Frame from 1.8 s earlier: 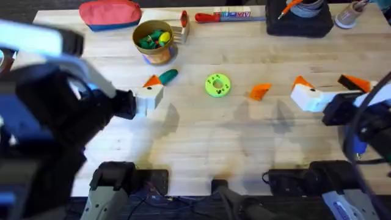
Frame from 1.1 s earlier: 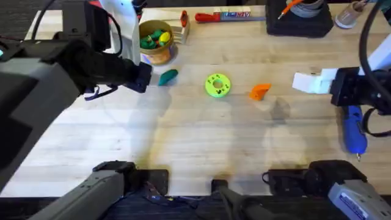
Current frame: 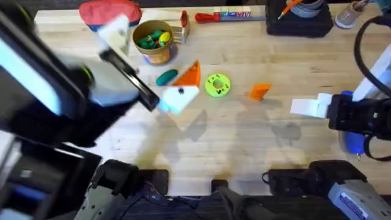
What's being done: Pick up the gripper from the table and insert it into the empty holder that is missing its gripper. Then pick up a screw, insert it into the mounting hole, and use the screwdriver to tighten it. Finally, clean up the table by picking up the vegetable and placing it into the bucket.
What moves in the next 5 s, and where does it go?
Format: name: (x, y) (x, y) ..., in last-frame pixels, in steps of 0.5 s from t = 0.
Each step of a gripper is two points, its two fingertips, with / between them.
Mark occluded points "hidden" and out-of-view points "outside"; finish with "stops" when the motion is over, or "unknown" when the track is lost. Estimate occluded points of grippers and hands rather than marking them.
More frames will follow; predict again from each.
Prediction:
orange gripper finger: (260, 92) (260, 92) (260, 92) (260, 92) (260, 92) (260, 92) (260, 92) (258, 62) (215, 71) (181, 88) (177, 91)
left gripper: (125, 15)/(198, 60) (147, 69)/(203, 98) (155, 77)/(206, 106) (155, 77)/(206, 106) (155, 77)/(206, 106) (155, 77)/(206, 106) (155, 77)/(206, 106) (157, 78)/(207, 108) (162, 81)/(209, 112) (164, 83)/(211, 114) (171, 85)/(211, 114)
right gripper: (295, 106)/(309, 103) (295, 106)/(309, 103) (295, 106)/(309, 103) (295, 106)/(309, 103) (276, 102)/(288, 95) (257, 97)/(268, 86) (255, 97)/(261, 86) (256, 63)/(258, 55) (216, 69)/(218, 70) (184, 84)/(187, 90) (177, 85)/(183, 93)

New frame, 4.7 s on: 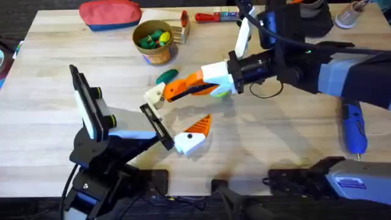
small black screw: hidden hidden hidden (219, 92) (219, 92) (219, 92) hidden hidden hidden hidden (182, 81)
left gripper: (164, 83)/(211, 114) (175, 86)/(211, 115) (187, 89)/(212, 115) (189, 90)/(212, 116) stops
right gripper: (181, 85)/(185, 91) (173, 84)/(181, 95) (165, 84)/(178, 99) (182, 58)/(192, 74) (215, 28)/(224, 42) (219, 78)/(223, 74) (213, 97)/(216, 87) (215, 95)/(218, 88) (218, 92)/(219, 90) (199, 86)/(202, 84) (181, 79)/(184, 78)

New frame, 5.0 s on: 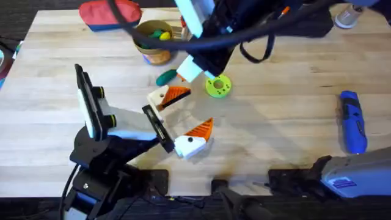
orange gripper finger: (175, 96) (180, 100) stops
small black screw: (182, 81) hidden (167, 98) hidden hidden hidden (167, 95) stops
left gripper: (191, 91)/(213, 117) (196, 97)/(216, 126) (196, 97)/(216, 126) (196, 97)/(216, 126) (196, 97)/(216, 127) (197, 97)/(216, 127) (197, 97)/(216, 127) (197, 97)/(216, 127) (197, 97)/(216, 127) (197, 97)/(216, 127) (198, 99)/(214, 124)
right gripper: (181, 79)/(184, 78) (168, 91)/(170, 90) (166, 94)/(169, 93) (165, 95)/(167, 94) (162, 97)/(171, 90) (163, 95)/(178, 82) (175, 75)/(195, 54) (207, 88)/(232, 60) (226, 113)/(247, 81) (241, 139)/(256, 104) (236, 136)/(251, 104)

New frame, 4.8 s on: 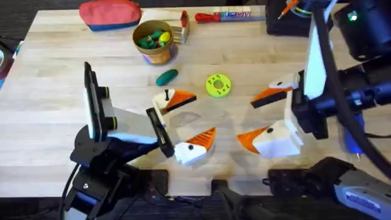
orange gripper finger: (180, 100) (183, 105) (189, 114) stops
small black screw: (167, 95) (168, 102) (175, 114) stops
blue electric screwdriver: (353, 123) (353, 123) (353, 123) (353, 123) (353, 123) (353, 123) (352, 123) (348, 114) (346, 85) (309, 65) (272, 44)
left gripper: (197, 97)/(216, 127) (200, 102)/(211, 120) (205, 109)/(206, 111) stops
right gripper: (236, 136)/(251, 105) (236, 136)/(250, 103) (246, 139)/(257, 99) (278, 127)/(301, 104) (310, 115)/(344, 109) (333, 107)/(375, 113) (327, 110)/(361, 117) (336, 102)/(357, 109) (337, 72)/(352, 76) (300, 55)/(310, 52) (263, 37)/(269, 28)

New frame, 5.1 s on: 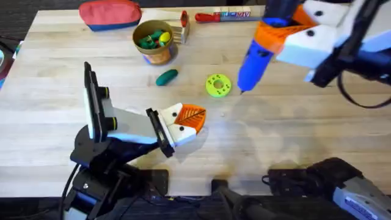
orange gripper finger: (189, 114) (189, 114) (189, 114) (189, 114) (189, 114) (189, 114) (189, 114) (189, 114) (188, 113) (183, 107) (179, 102)
small black screw: (175, 114) (175, 114) (175, 114) (175, 114) (175, 114) (175, 114) (175, 114) (175, 114) (174, 113) (170, 107) (166, 101)
blue electric screwdriver: (265, 40) (230, 42) (196, 44) (167, 46) (166, 49) (174, 49) (208, 51) (243, 52) (270, 54) (266, 56) (262, 58)
left gripper: (205, 109)/(206, 111) (205, 109)/(206, 111) (205, 109)/(206, 111) (205, 109)/(206, 111) (205, 109)/(206, 111) (205, 109)/(206, 111) (205, 109)/(206, 111) (205, 109)/(206, 111) (204, 108)/(207, 112) (200, 103)/(209, 114) (195, 97)/(211, 117)
right gripper: (255, 34)/(260, 23) (218, 38)/(223, 28) (180, 43)/(185, 33) (148, 48)/(154, 38) (148, 51)/(153, 40) (155, 51)/(161, 40) (188, 49)/(195, 40) (221, 47)/(229, 40) (247, 47)/(257, 41) (248, 58)/(258, 45) (248, 69)/(259, 50)

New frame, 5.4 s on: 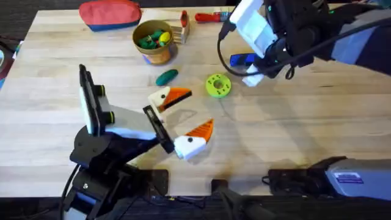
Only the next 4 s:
orange gripper finger: (175, 98) (142, 94) hidden hidden hidden hidden hidden hidden hidden
small black screw: (163, 97) (130, 94) hidden hidden hidden hidden hidden hidden hidden
green toy cucumber: (167, 77) (167, 77) hidden hidden hidden (163, 68) (155, 28) hidden hidden
left gripper: (192, 92)/(213, 119) (155, 89)/(186, 92) (144, 79)/(189, 88) (147, 77)/(185, 83) (152, 75)/(180, 79) (157, 67)/(169, 70) (147, 29)/(163, 32) (140, 33)/(168, 33) (136, 35)/(170, 34)
right gripper: (248, 78)/(260, 53) (244, 75)/(260, 50) (244, 75)/(260, 50) (244, 75)/(260, 50) (244, 75)/(260, 50) (244, 75)/(260, 50) (243, 75)/(259, 49) (240, 72)/(257, 46) (239, 71)/(255, 44)

